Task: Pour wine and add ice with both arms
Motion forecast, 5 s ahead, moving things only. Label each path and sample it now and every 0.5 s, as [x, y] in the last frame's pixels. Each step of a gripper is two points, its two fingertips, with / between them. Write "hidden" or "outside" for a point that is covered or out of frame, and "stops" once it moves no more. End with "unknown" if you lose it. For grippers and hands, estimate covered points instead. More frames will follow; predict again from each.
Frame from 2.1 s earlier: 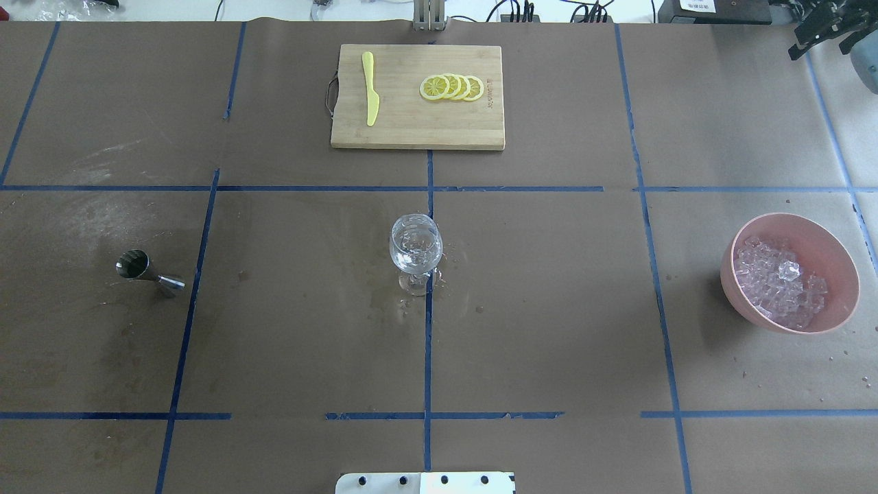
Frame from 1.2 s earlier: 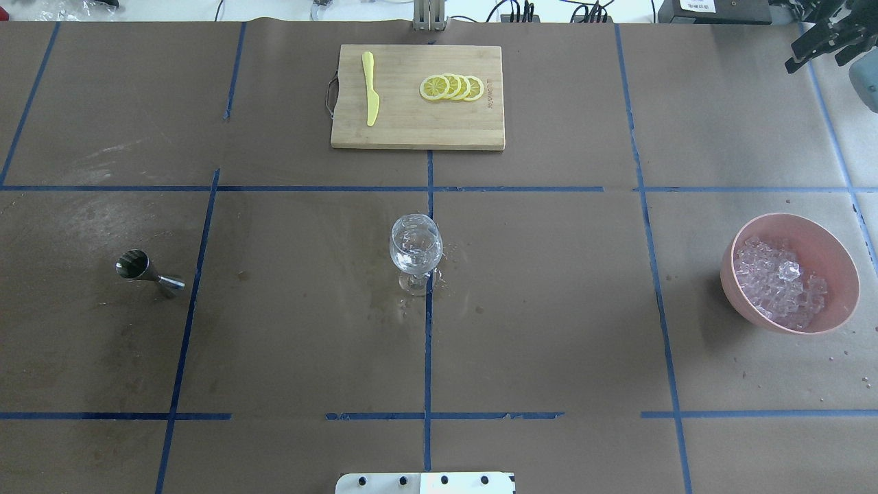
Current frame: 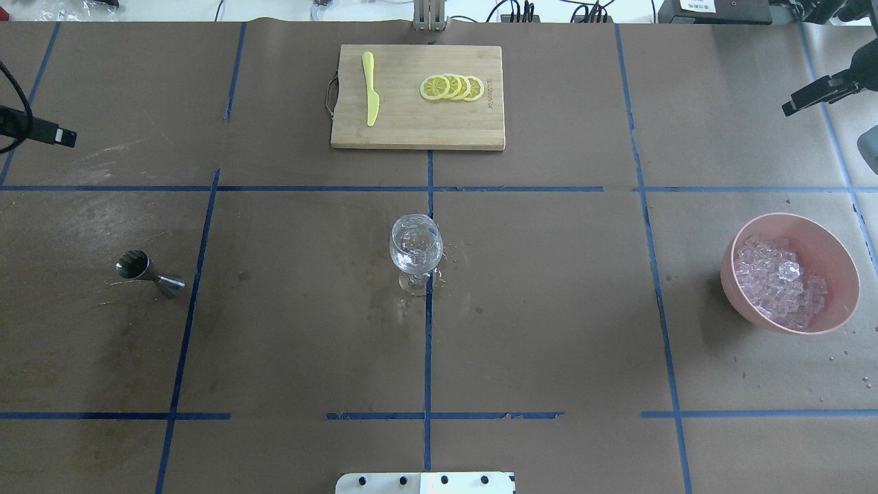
robot's left gripper: [28, 127]/[74, 140] [74, 218]/[125, 231] [94, 277]/[150, 282] [86, 298]/[144, 299] [111, 308]/[167, 307] [115, 291]/[170, 288] [118, 277]/[172, 273] [130, 272]/[182, 268] [135, 271]/[179, 268] [144, 268]/[169, 266] [152, 264]/[165, 264]
robot's right gripper: [787, 111]/[827, 99] [774, 108]/[814, 98] [769, 108]/[809, 99] stops

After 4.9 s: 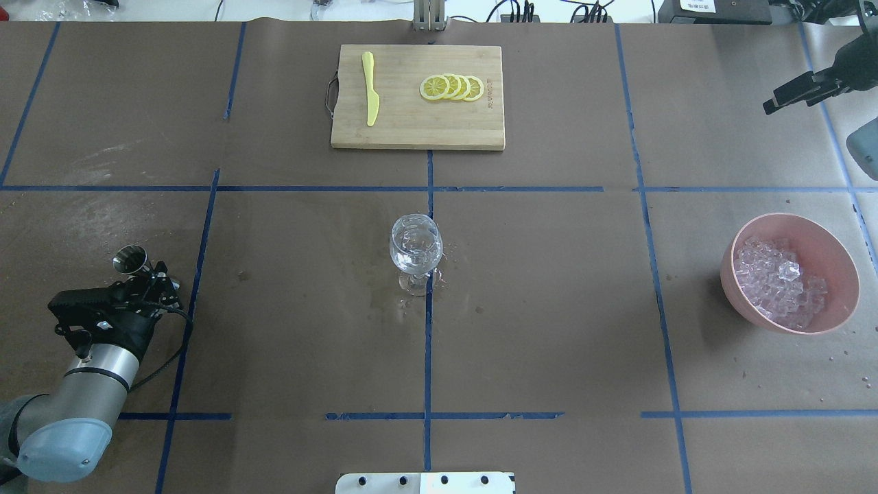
steel jigger: [145, 269] [156, 258] [219, 227] [288, 195] [318, 202] [349, 209] [361, 209] [369, 206] [366, 205] stops
robot's left gripper: [152, 265]/[164, 264] [160, 255]/[172, 254] [236, 222]/[249, 224] [296, 185]/[310, 191] [341, 198]/[352, 207] [349, 205]/[359, 217] [358, 204]/[366, 215] [367, 201]/[373, 214] [366, 194]/[370, 207] [359, 189]/[361, 203] [358, 186]/[358, 200]

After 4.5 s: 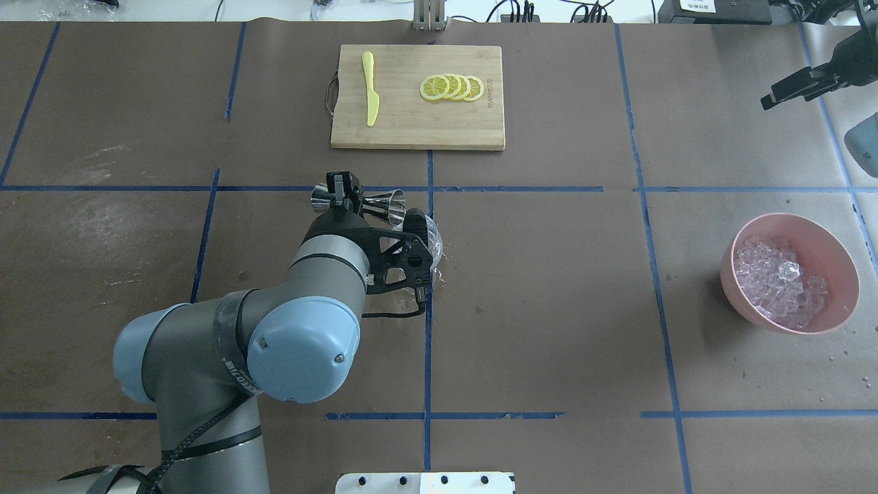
steel jigger: [361, 204] [362, 201] [363, 198] [349, 198] [331, 198] [307, 200] [193, 231] [98, 252] [75, 265] [75, 277] [78, 285]
robot's left gripper: [359, 189]/[360, 203] [358, 186]/[358, 199] [363, 184]/[362, 198] [361, 183]/[362, 197] [330, 181]/[338, 193] [279, 206]/[291, 215] [193, 236]/[206, 241] [112, 249]/[124, 251] [83, 259]/[95, 260] [93, 275]/[105, 276] [97, 280]/[109, 282]

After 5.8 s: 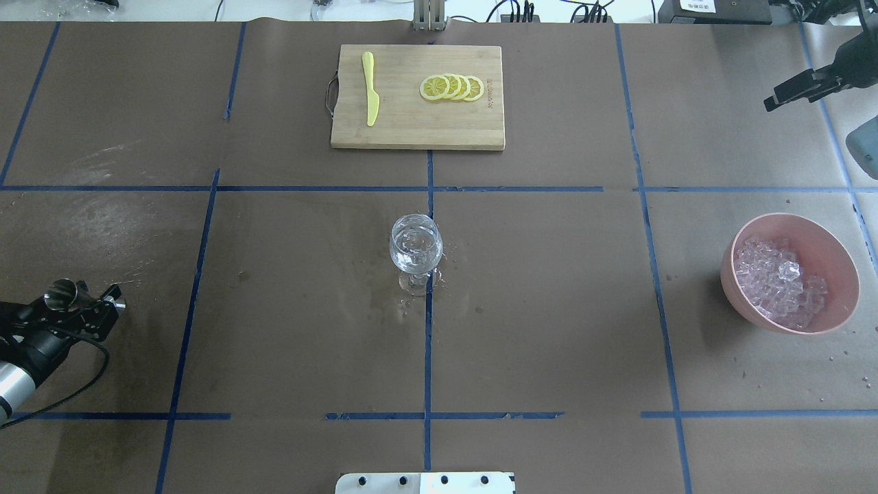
robot's left gripper: [92, 283]/[117, 286] [78, 286]/[126, 294] [70, 307]/[114, 320] [47, 338]/[87, 352] outside/[28, 355] outside outside/[24, 191] outside/[39, 141] outside/[39, 137] outside/[40, 127] outside/[40, 120]
robot's right gripper: [768, 106]/[807, 98] [767, 106]/[807, 97] [768, 106]/[807, 97] [768, 106]/[807, 97] [764, 101]/[805, 96] [774, 133]/[816, 132] [744, 158]/[791, 161] [762, 208]/[819, 210] [764, 253]/[816, 257] [763, 259]/[800, 264] [773, 263]/[789, 265]

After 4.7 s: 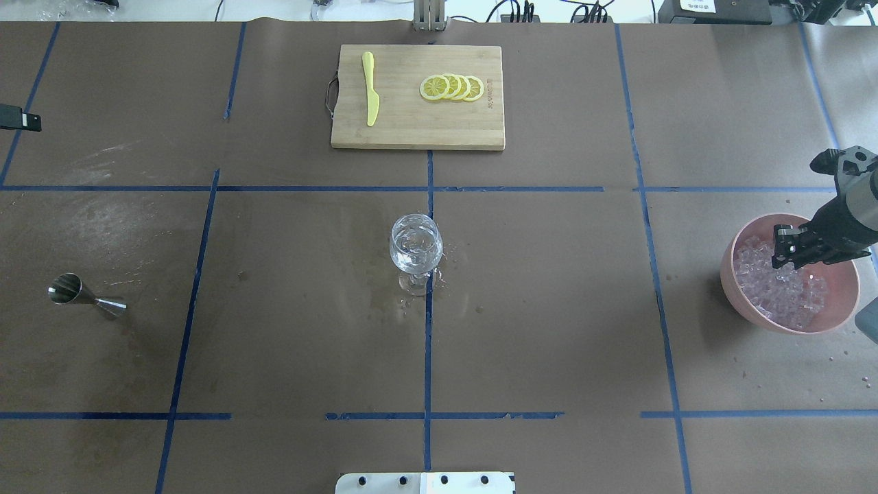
clear ice cube: [789, 270] [789, 271] [788, 274] [783, 269] [756, 229] [653, 191] [506, 196] [451, 207] [436, 216] [422, 225] [416, 241]
robot's left gripper: outside/[40, 123] outside/[39, 119] outside/[36, 119] outside/[33, 121] outside/[32, 120] outside/[32, 121] outside/[31, 120] outside/[30, 120] outside/[30, 120] outside/[25, 122] outside/[19, 120]
robot's right gripper: [770, 262]/[791, 265] [771, 262]/[793, 266] [781, 269]/[797, 271] [782, 269]/[794, 271] [768, 236]/[781, 238] [668, 181]/[680, 185] [497, 192]/[509, 199] [442, 197]/[455, 204] [424, 214]/[436, 222] [418, 221]/[431, 228] [417, 219]/[436, 230]

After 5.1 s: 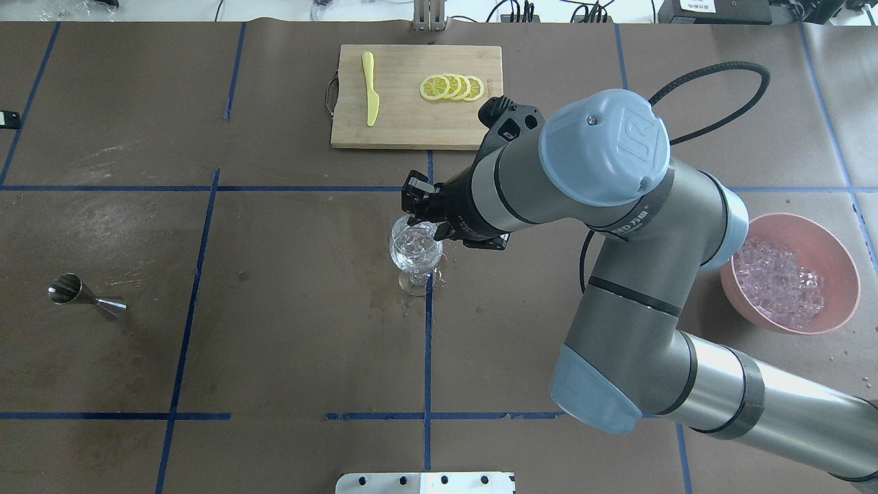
robot's left gripper: outside/[18, 120] outside/[13, 124] outside/[2, 127] outside outside outside outside outside outside outside outside
robot's right gripper: [415, 219]/[438, 231] [453, 203]/[480, 218] [613, 164]/[639, 175] [746, 132]/[797, 140] [860, 121]/outside outside outside outside outside [859, 139]/outside [837, 148]/outside

